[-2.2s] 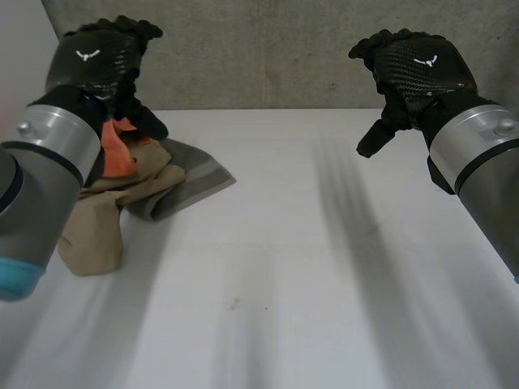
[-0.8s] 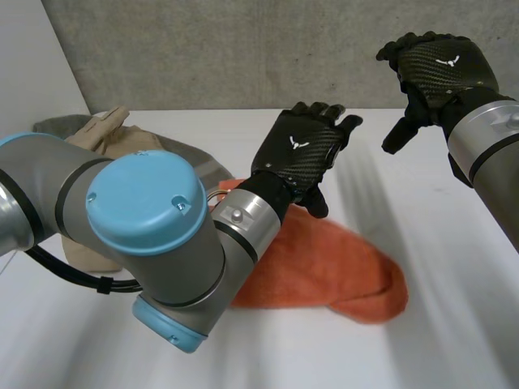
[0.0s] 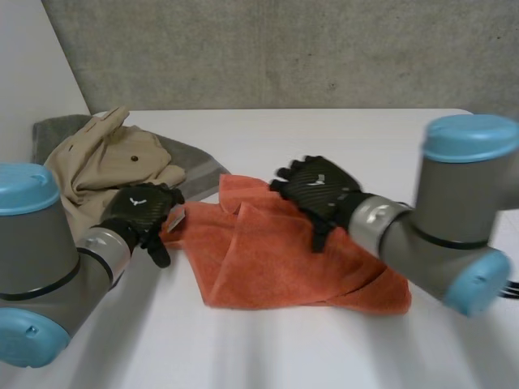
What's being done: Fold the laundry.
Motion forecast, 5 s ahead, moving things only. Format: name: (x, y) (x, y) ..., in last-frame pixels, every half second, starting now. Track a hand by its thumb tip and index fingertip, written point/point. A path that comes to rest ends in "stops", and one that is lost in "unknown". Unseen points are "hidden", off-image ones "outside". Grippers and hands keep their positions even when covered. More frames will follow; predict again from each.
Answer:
orange towel: (285, 251) (293, 235) (305, 209) (304, 235) (296, 207) (286, 79) (292, 157) (294, 217) (296, 218) (302, 219) (309, 221)
left robot hand: (165, 263)/(180, 199) (164, 252)/(181, 185) (183, 243)/(205, 171) (221, 213)/(235, 159) (211, 159)/(217, 133) outside (172, 203)/(181, 148) (172, 240)/(187, 190) (186, 261)/(204, 218) (203, 230)/(219, 195) (192, 224)/(207, 195)
right robot hand: (317, 249)/(272, 186) (278, 205)/(238, 155) (289, 144)/(258, 104) (298, 174)/(266, 137) (325, 145)/(301, 109) outside (362, 244)/(342, 208) (365, 247)/(344, 210) (368, 252)/(347, 215) (380, 273)/(350, 232) (403, 284)/(365, 239)

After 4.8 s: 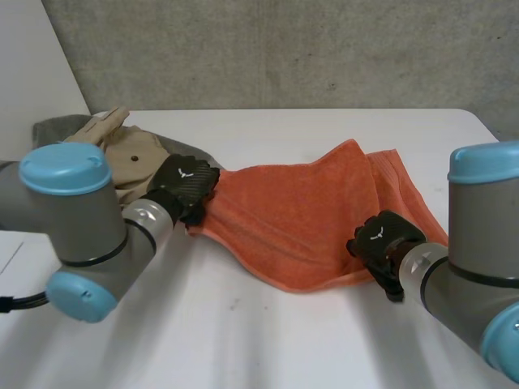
orange towel: (309, 220) (309, 222) (310, 223) (309, 223) (306, 215) (307, 182) (293, 115) (290, 185) (291, 207) stops
left robot hand: (199, 219)/(213, 190) (182, 231)/(197, 202) (173, 237)/(186, 207) (172, 235)/(185, 205) (160, 230)/(174, 199) (168, 165)/(177, 140) (169, 126)/(175, 102) (165, 199)/(178, 163) (171, 235)/(187, 197) (178, 256)/(196, 219) (185, 238)/(199, 209)
right robot hand: (396, 298)/(353, 251) (413, 263)/(384, 220) (419, 272)/(401, 226) (402, 290)/(391, 258) (439, 230)/(426, 212) (439, 146)/(427, 126) (433, 131)/(420, 108) (404, 227)/(389, 201) (397, 255)/(380, 229) (397, 261)/(379, 234) (399, 264)/(380, 237)

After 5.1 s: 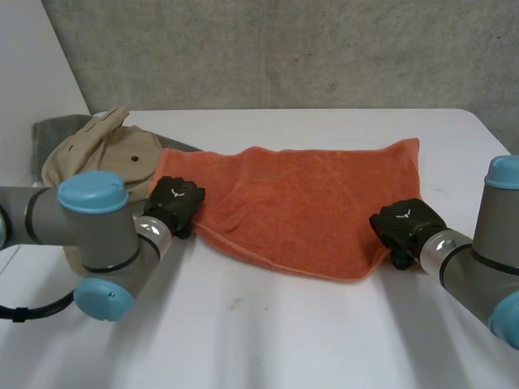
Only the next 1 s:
left robot hand: (187, 234)/(200, 207) (168, 241)/(184, 211) (167, 243)/(183, 213)
right robot hand: (399, 265)/(380, 237) (444, 271)/(433, 229) (404, 277)/(399, 237)

